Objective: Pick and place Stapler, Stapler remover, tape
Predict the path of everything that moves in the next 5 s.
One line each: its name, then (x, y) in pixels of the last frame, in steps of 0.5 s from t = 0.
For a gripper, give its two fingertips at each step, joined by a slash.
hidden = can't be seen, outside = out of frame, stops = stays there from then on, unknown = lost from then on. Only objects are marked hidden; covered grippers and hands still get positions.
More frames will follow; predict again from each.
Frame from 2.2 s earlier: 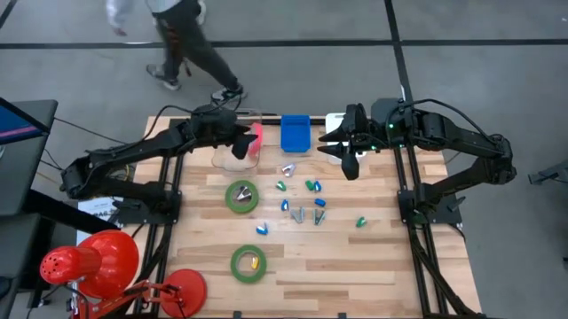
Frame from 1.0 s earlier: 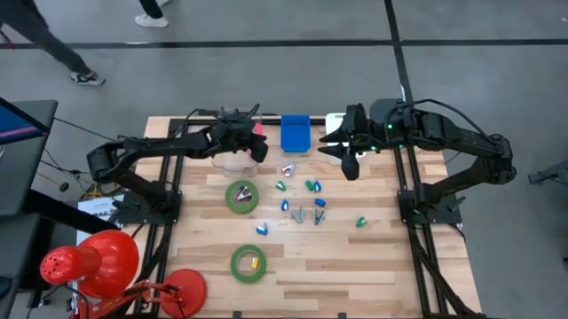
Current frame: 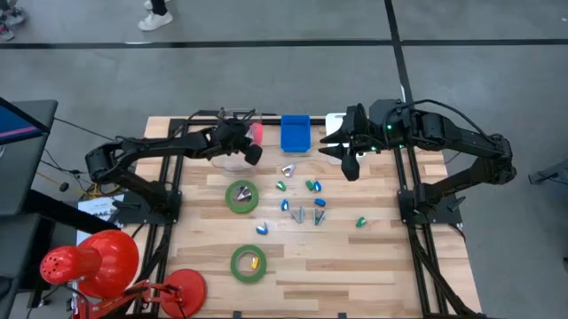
pink tape roll: (256, 139) (256, 139) (256, 139) (253, 140) (247, 141) (241, 142) stops
robot's left gripper: (253, 140)/(253, 140) (261, 132)/(261, 132) (265, 139)/(265, 139) (260, 141)/(260, 141) (254, 141)/(254, 141) (259, 143)/(259, 143) (264, 175)/(264, 175) (249, 206)/(249, 207) (240, 209)/(239, 218) stops

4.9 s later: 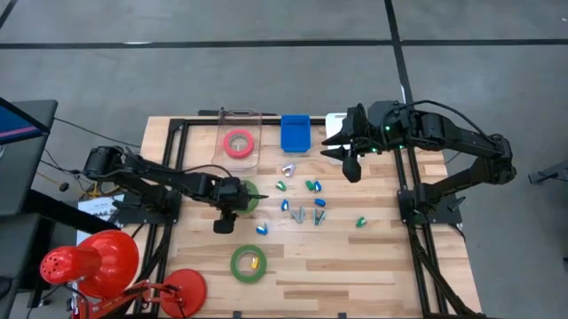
green tape roll: (241, 197) (241, 197) (241, 196) (241, 196) (241, 195) (244, 195) (248, 193) (251, 175) (247, 145) (235, 128) (239, 139)
robot's left gripper: (240, 205)/(238, 215) (241, 201)/(240, 211) (240, 203)/(238, 213) (240, 206)/(239, 211) (240, 207)/(239, 211) (242, 206)/(241, 211) (246, 206)/(245, 210) (254, 186)/(254, 190) (249, 155)/(250, 160) (241, 140)/(243, 144) (238, 147)/(240, 152)

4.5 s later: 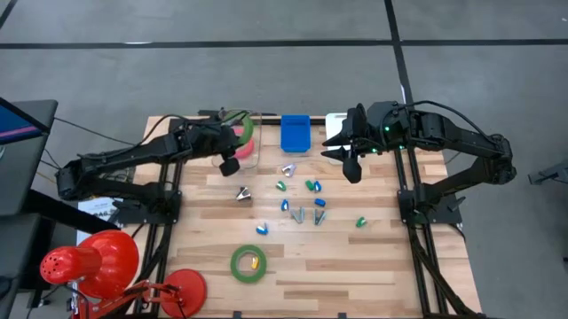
green tape roll: (235, 128) (239, 139) (243, 150) (244, 156) (242, 160) (240, 164) stops
robot's left gripper: (241, 140)/(243, 144) (238, 147)/(240, 152) (238, 146)/(241, 153) (237, 146)/(242, 157) (243, 152)/(246, 163) (251, 182)/(250, 194) (250, 203)/(248, 216) (242, 212)/(239, 225) (240, 235)/(241, 247) (240, 241)/(243, 252) (242, 240)/(246, 250)

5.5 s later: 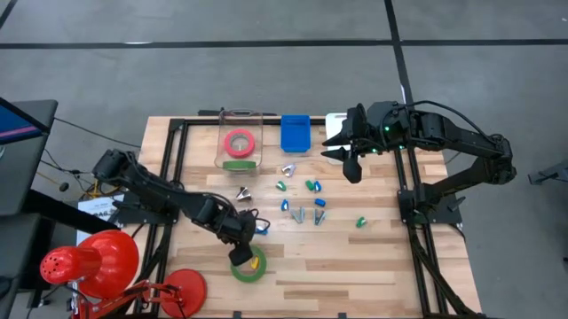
robot's left gripper: (240, 238)/(245, 253) (235, 240)/(241, 254) (236, 243)/(241, 257) (235, 243)/(240, 257) (235, 244)/(240, 257) (232, 239)/(240, 253) (233, 242)/(241, 255) (234, 244)/(243, 257) (233, 246)/(240, 260) (236, 250)/(239, 257) (238, 252)/(240, 256)

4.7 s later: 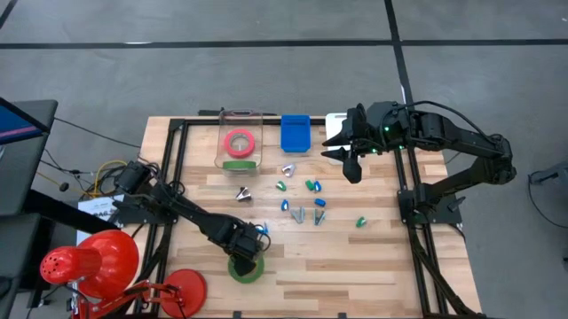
green tape roll: (246, 265) (248, 265) (258, 233) (257, 189) (246, 154) (239, 134) (237, 135) stops
robot's left gripper: (237, 251)/(239, 256) (240, 250)/(242, 254) (250, 218)/(252, 221) (251, 173)/(254, 176) (234, 134)/(237, 136) (223, 122)/(227, 124) (221, 120)/(229, 125) (224, 123)/(233, 129) (242, 147)/(248, 156) (250, 178)/(254, 189) (250, 204)/(252, 216)

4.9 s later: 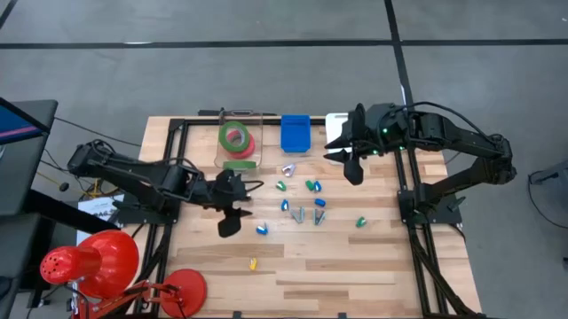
blue staple remover: (262, 229) (262, 229) (262, 229) (262, 229) (262, 229) hidden hidden hidden hidden hidden (286, 175)
robot's left gripper: (250, 202)/(251, 214) (257, 217)/(255, 230) (266, 219)/(260, 236) (270, 219)/(261, 235) (270, 222)/(261, 237) (269, 225)/(260, 238) (266, 229)/(261, 237) (265, 230)/(262, 235) (266, 230)/(263, 235) (273, 211)/(271, 216) (286, 177)/(286, 183)
robot's right gripper: (324, 157)/(325, 149) (329, 171)/(329, 163) (330, 181)/(329, 173) stops

